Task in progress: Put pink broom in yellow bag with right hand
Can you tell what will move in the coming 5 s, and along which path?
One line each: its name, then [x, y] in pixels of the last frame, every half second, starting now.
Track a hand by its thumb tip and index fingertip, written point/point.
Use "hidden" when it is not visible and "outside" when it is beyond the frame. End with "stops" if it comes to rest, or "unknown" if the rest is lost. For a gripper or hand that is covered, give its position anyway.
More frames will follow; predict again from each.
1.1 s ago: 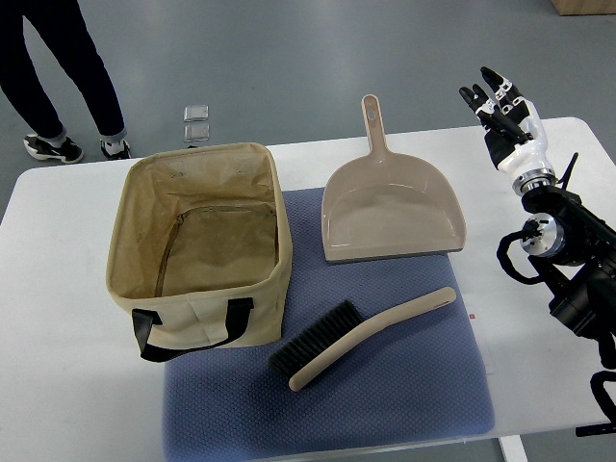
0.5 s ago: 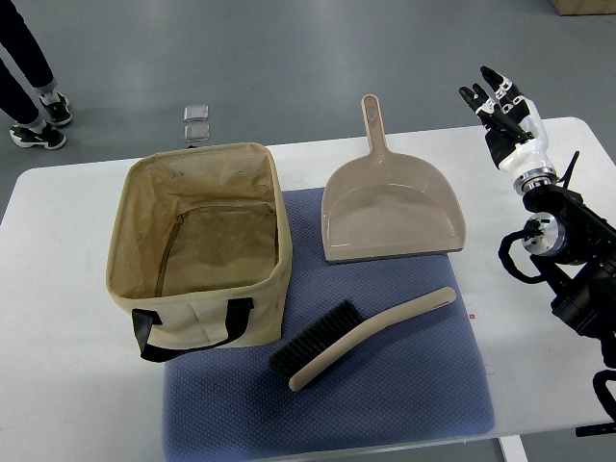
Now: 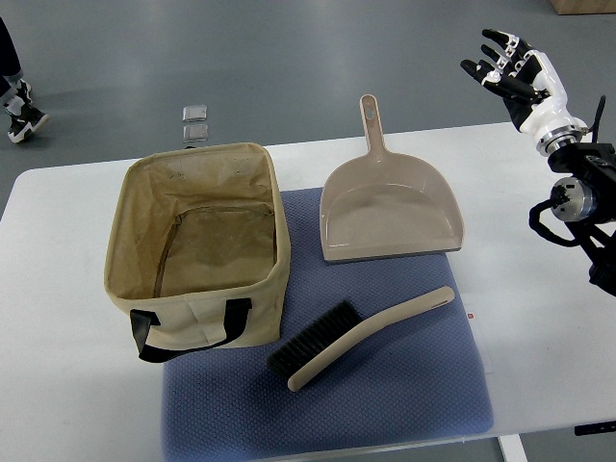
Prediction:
pink hand broom with black bristles: [353, 336] [353, 336] [353, 336] [353, 336] [353, 336] [353, 336] [353, 336] [353, 336] [353, 336] [352, 337] [355, 319]
white and black five-fingered robot hand: [484, 82]/[463, 64] [436, 106]/[442, 64] [434, 204]/[408, 168] [438, 277]/[401, 249] [439, 310]/[396, 287] [440, 323]/[400, 300] [435, 320]/[395, 297] [426, 319]/[389, 299] [420, 320]/[386, 303] [413, 317]/[386, 305] [415, 293]/[391, 283]

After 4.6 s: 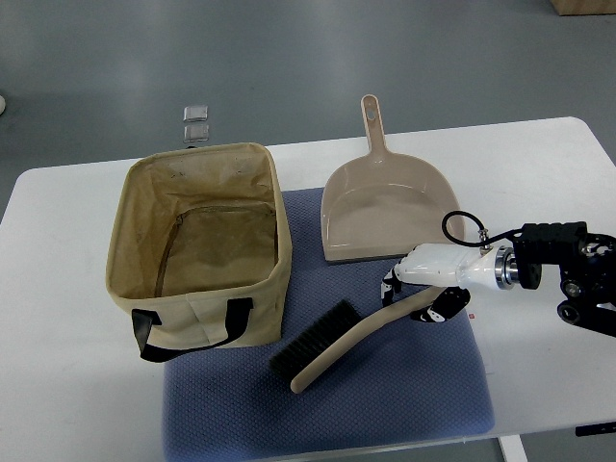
pink hand broom with black bristles: [352, 337] [356, 315] [360, 293] [371, 237] [348, 155] [257, 151] [206, 200] [207, 232] stops
white and black five-fingered robot hand: [412, 316]/[386, 305] [416, 288]/[392, 278] [419, 260]/[398, 251] [435, 203]/[414, 193] [418, 122]/[396, 109] [325, 114]/[303, 102] [266, 160]/[244, 147] [266, 186]/[239, 166] [323, 149]/[299, 128] [381, 112]/[360, 89] [422, 94]/[403, 69]

